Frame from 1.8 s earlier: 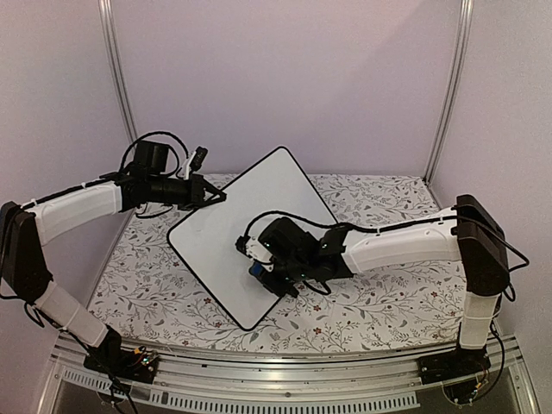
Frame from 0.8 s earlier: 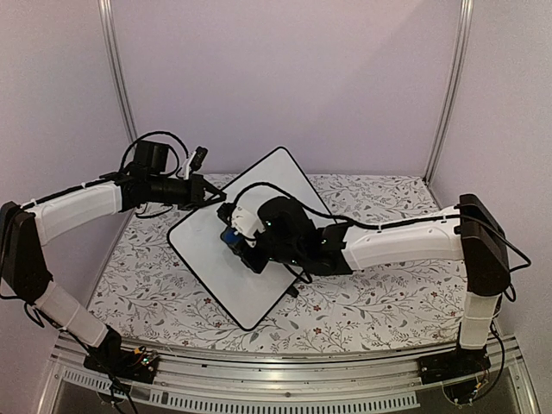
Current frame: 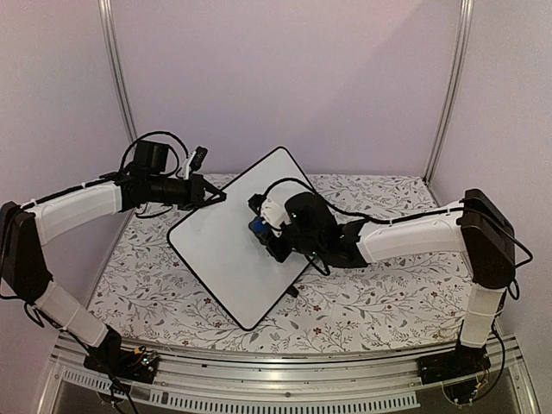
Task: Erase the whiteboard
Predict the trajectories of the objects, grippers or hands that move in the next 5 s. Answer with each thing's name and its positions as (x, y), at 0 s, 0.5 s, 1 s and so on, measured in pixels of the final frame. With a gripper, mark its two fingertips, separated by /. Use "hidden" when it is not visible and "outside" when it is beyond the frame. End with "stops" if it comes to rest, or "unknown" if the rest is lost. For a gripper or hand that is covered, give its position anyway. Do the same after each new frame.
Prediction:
blue eraser: (262, 232) (260, 230) (257, 229) (264, 243) (261, 243) (269, 246) (270, 232) (276, 236) (277, 241) (265, 231) (275, 245)
robot's right gripper: (257, 235)/(265, 227) (266, 248)/(273, 240) (253, 236)/(261, 228) (259, 249)/(266, 241) (259, 249)/(267, 241) (260, 246)/(268, 239) (268, 243)/(276, 235) (264, 231)/(272, 224) (274, 249)/(282, 242) (258, 235)/(266, 227) (271, 251)/(279, 244)

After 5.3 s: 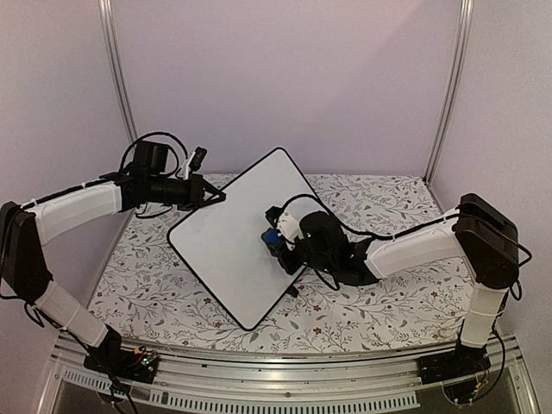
blue eraser: (274, 242) (268, 212) (272, 222) (282, 237) (269, 217) (277, 223) (284, 233) (272, 205) (284, 221) (280, 214) (275, 206)
robot's right gripper: (269, 246)/(277, 238) (263, 216)/(272, 209) (266, 226)/(274, 219) (276, 241)/(284, 234) (263, 220)/(272, 213) (269, 225)/(277, 218) (278, 237)/(286, 230) (266, 209)/(274, 202) (276, 224)/(285, 218) (281, 232)/(289, 226) (268, 206)/(277, 200)

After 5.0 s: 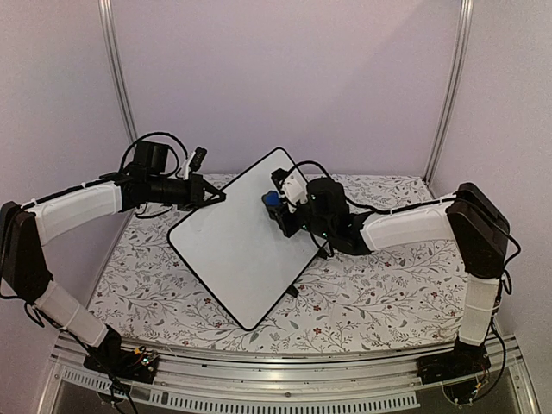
blue eraser: (275, 205) (278, 203) (281, 201) (288, 213) (286, 209) (284, 205) (297, 223) (300, 225) (302, 221) (295, 212) (294, 214)
robot's right gripper: (269, 208)/(278, 202) (283, 232)/(292, 226) (275, 205)/(284, 199) (281, 217)/(290, 211) (285, 222)/(293, 216) (278, 208)/(286, 202) (293, 231)/(301, 226) (285, 207)/(294, 202) (294, 224)/(303, 218) (288, 217)/(297, 211) (290, 221)/(299, 216)

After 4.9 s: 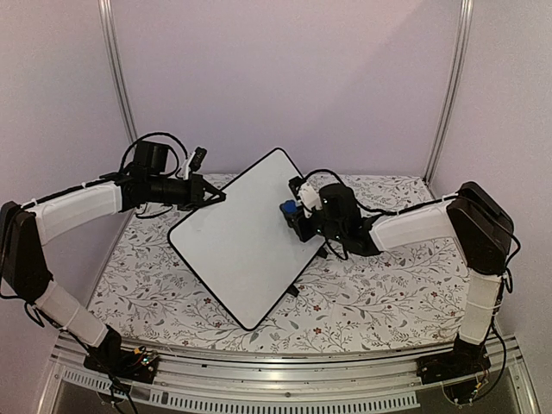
blue eraser: (293, 213) (300, 219) (291, 202) (302, 217) (302, 211) (305, 215) (302, 208) (285, 208) (251, 233) (234, 249) (244, 252)
robot's right gripper: (287, 216)/(295, 211) (294, 223)/(303, 218) (283, 203)/(292, 198) (295, 223)/(303, 218) (291, 205)/(300, 201) (299, 220)/(307, 216) (296, 202)/(305, 199) (281, 209)/(290, 204) (240, 242)/(248, 233) (229, 251)/(237, 240) (245, 254)/(255, 241)

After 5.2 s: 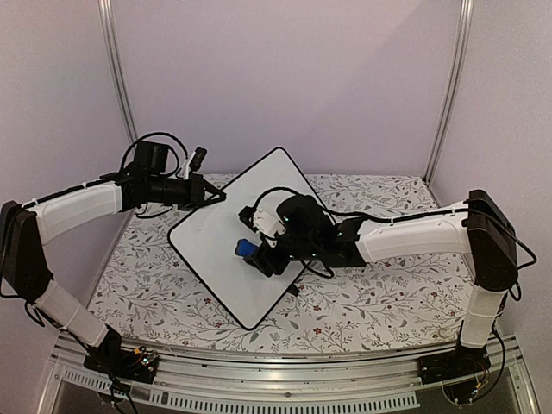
blue eraser: (249, 253) (249, 252) (249, 252) (249, 252) (249, 251) (254, 247) (280, 237) (306, 226) (311, 235) (300, 247) (280, 267)
robot's right gripper: (246, 259)/(262, 239) (249, 259)/(264, 233) (247, 256)/(260, 231) (249, 259)/(259, 239) (249, 256)/(254, 246) (251, 252)/(256, 244) (270, 238)/(276, 231) (302, 227)/(310, 223) (305, 238)/(314, 234) (294, 251)/(302, 245) (275, 273)/(283, 265)

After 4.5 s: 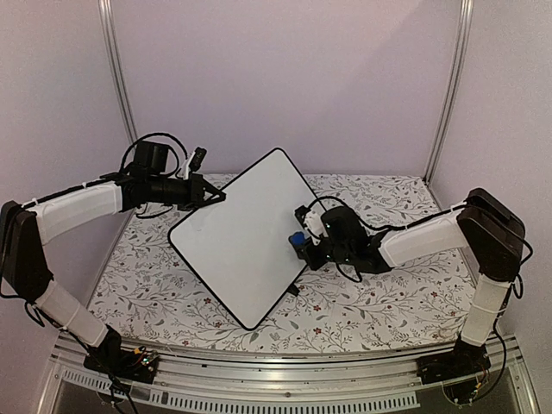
blue eraser: (301, 246) (281, 266) (268, 282) (257, 296) (250, 303) (257, 291) (261, 284) stops
robot's left gripper: (223, 197)/(224, 197) (223, 197)/(224, 197) (223, 197)/(224, 197) (223, 197)/(224, 197) (223, 197)/(224, 197) (223, 197)/(224, 197) (220, 198)/(226, 196) (214, 198)/(229, 193) (203, 184)/(222, 180) (197, 179)/(216, 174) (198, 180)/(216, 175)
robot's right gripper: (295, 250)/(303, 244) (276, 272)/(284, 264) (265, 289)/(272, 279) (251, 303)/(257, 291) (248, 308)/(254, 296) (253, 301)/(261, 290) (259, 286)/(276, 266) (263, 272)/(288, 245) (277, 260)/(303, 239) (286, 247)/(311, 232) (259, 278)/(280, 251)

